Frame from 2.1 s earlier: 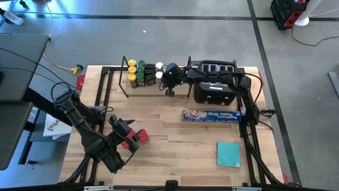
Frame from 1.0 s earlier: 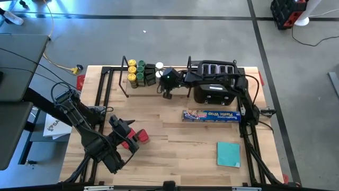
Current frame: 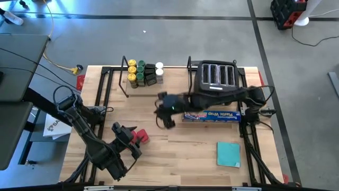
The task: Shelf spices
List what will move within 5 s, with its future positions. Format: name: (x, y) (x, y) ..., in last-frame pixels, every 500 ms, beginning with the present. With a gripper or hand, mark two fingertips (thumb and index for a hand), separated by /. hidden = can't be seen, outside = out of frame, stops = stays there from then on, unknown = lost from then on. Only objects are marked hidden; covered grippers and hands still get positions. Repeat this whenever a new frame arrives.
red-lidded spice tin: (142, 136) (142, 136) (142, 136) (145, 133) (155, 123) (157, 120) stops
robot's left gripper: (137, 127)/(144, 135) (137, 125)/(144, 134) (135, 119)/(143, 126) stops
robot's right gripper: (154, 111)/(154, 111) (155, 136)/(155, 136) (143, 142)/(142, 138) (146, 132)/(145, 128) (163, 115)/(162, 112) (165, 121)/(165, 118) (154, 125)/(153, 114) (153, 121)/(155, 111) (153, 120)/(155, 110) (154, 124)/(157, 114) (154, 124)/(157, 114)

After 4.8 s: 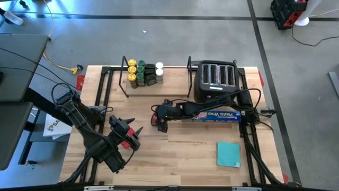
red-lidded spice tin: (157, 120) (157, 121) (157, 120) (160, 118) (167, 115) (167, 115) hidden (162, 127) (163, 128) (163, 127) (161, 124)
robot's left gripper: (135, 118)/(143, 126) (135, 119)/(143, 127) (135, 119)/(143, 127) (135, 119)/(143, 127) (135, 119)/(143, 127) (136, 120)/(144, 128) (137, 120)/(145, 128) (141, 118)/(148, 123) (151, 129)/(152, 129) (157, 128)/(157, 128) (158, 125)/(158, 125)
robot's right gripper: (154, 121)/(157, 112) (154, 124)/(156, 114) (156, 123)/(157, 114) (157, 118)/(158, 111) (173, 86)/(173, 81) (167, 119)/(166, 115) (162, 125)/(161, 120) (171, 132)/(170, 128) (171, 120)/(171, 120) (168, 121)/(168, 121) (164, 119)/(164, 119)

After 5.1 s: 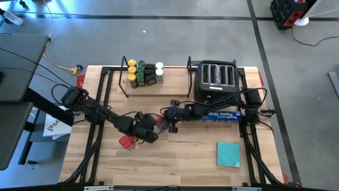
red-lidded spice tin: (159, 123) (159, 127) (160, 128) (160, 128) (159, 129) (162, 119) (166, 102) (171, 82) (171, 76) (170, 75) (170, 73)
human hand: outside outside outside outside outside outside outside outside (185, 187)/(188, 181) (184, 181)/(188, 174) (185, 182)/(188, 173)
robot's left gripper: (156, 124)/(156, 124) (154, 127)/(154, 127) (150, 128)/(150, 128) (143, 130)/(143, 130) stops
robot's right gripper: (164, 118)/(164, 118) (165, 124)/(165, 124) (169, 120)/(169, 119) (162, 134)/(160, 124) (161, 134)/(157, 122) (159, 134)/(157, 124) (162, 127)/(161, 119) (169, 83)/(170, 76) (169, 78)/(170, 72) (168, 76)/(169, 68) (169, 73)/(170, 65)

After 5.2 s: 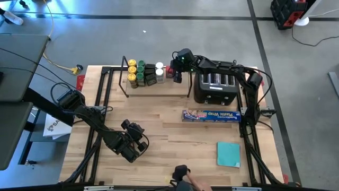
red-lidded spice tin: hidden hidden (133, 137) (143, 130) (150, 126) (149, 126) (149, 126) (149, 126) (158, 107) (166, 89) (171, 78)
robot's left gripper: (144, 130)/(144, 130) (144, 134)/(144, 134) (127, 133)/(127, 133) (142, 124)/(142, 124) (142, 123)/(142, 123) (135, 126)/(135, 126) (134, 128)/(134, 128) (133, 128)/(133, 128) (132, 129)/(132, 129) stops
robot's right gripper: (168, 72)/(170, 64) (168, 83)/(168, 73) (191, 128)/(188, 118) (194, 133)/(191, 122) (176, 137)/(173, 127) (148, 133)/(147, 121) (146, 129)/(147, 117) (147, 128)/(148, 118) (155, 115)/(156, 108) (168, 85)/(169, 79) (168, 82)/(169, 76)

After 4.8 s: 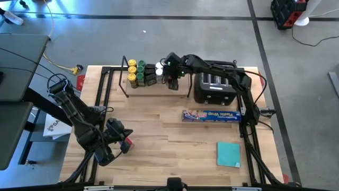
robot's left gripper: (133, 131)/(133, 131) (134, 131)/(134, 131) (134, 131)/(134, 131) (134, 132)/(134, 132) (134, 132)/(134, 132) (134, 132)/(134, 132) (134, 132)/(134, 132) (134, 136)/(134, 136) (119, 157)/(119, 157) (140, 142)/(140, 142) (127, 140)/(129, 143)
robot's right gripper: (168, 82)/(168, 75) (168, 83)/(169, 76) (169, 82)/(169, 73) (170, 79)/(170, 70) (173, 89)/(173, 87) (172, 83)/(172, 83) (169, 79)/(169, 79) (167, 91)/(167, 91) (179, 118)/(179, 118) (181, 119)/(181, 119) (182, 120)/(182, 120)

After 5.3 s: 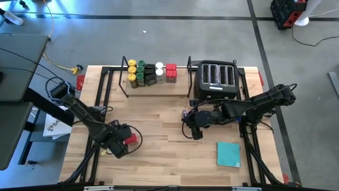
red-lidded spice tin: (130, 140) (145, 126) (159, 113) (167, 106) hidden hidden hidden (172, 83) stops
robot's left gripper: (123, 133)/(127, 144) (130, 131)/(133, 141) (145, 124)/(147, 131) (171, 89)/(171, 96) (171, 81)/(170, 89) (173, 75)/(172, 84) (165, 80)/(164, 87) (164, 80)/(164, 82) (165, 76)/(165, 77) (173, 82)/(173, 82) (172, 81)/(172, 81)
robot's right gripper: (182, 120)/(182, 120) (182, 120)/(182, 120) (194, 121)/(194, 121) (199, 118)/(199, 118) (201, 120)/(201, 120) (201, 120)/(201, 120) (200, 120)/(200, 120) stops

